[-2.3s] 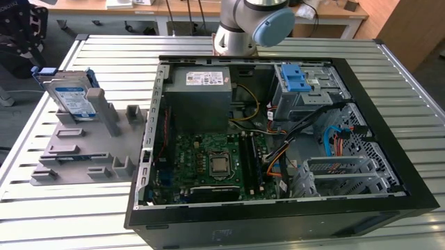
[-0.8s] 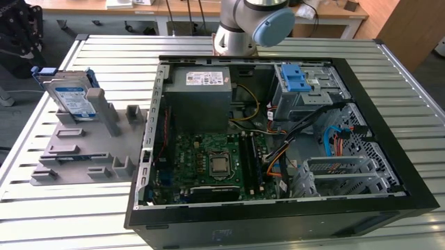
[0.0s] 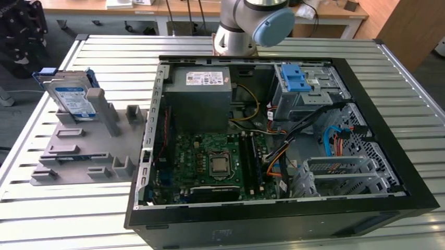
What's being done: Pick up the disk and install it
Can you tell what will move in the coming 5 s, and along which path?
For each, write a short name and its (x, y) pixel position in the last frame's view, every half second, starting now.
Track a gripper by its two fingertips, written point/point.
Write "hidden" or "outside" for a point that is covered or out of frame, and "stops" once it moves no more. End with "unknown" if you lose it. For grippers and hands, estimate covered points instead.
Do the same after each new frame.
gripper: (45, 61)/(36, 71) (48, 59)/(36, 74) (50, 60)/(37, 76) (51, 63)/(39, 78) (52, 63)/(40, 79) (53, 63)/(39, 81) (54, 65)/(41, 83) (55, 68)/(42, 86) (55, 72)/(44, 87) stops

